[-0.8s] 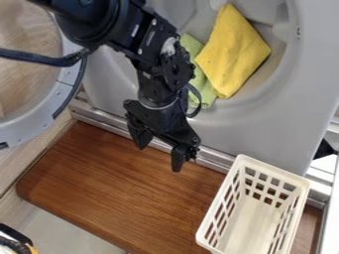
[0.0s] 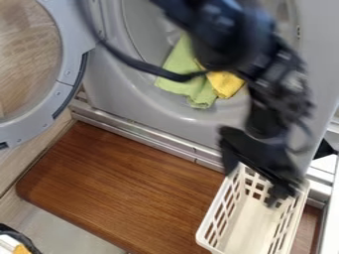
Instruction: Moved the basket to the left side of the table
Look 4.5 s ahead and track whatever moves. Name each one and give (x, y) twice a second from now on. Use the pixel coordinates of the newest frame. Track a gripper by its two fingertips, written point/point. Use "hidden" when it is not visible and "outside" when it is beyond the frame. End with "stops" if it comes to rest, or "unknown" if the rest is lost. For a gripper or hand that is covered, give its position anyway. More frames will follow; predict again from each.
white plastic basket: (254, 214) (254, 214) (254, 214) (254, 215) (257, 221) (191, 197) (137, 167) (115, 153) (102, 156) (108, 159)
black robot gripper: (228, 175)/(270, 206) (252, 206)/(292, 230) (276, 238)/(315, 252) (275, 242)/(296, 252) (280, 237)/(290, 248) (210, 208)/(221, 218) (147, 174)/(159, 184) (122, 159)/(131, 167) (112, 160)/(119, 168) (115, 160)/(129, 170)

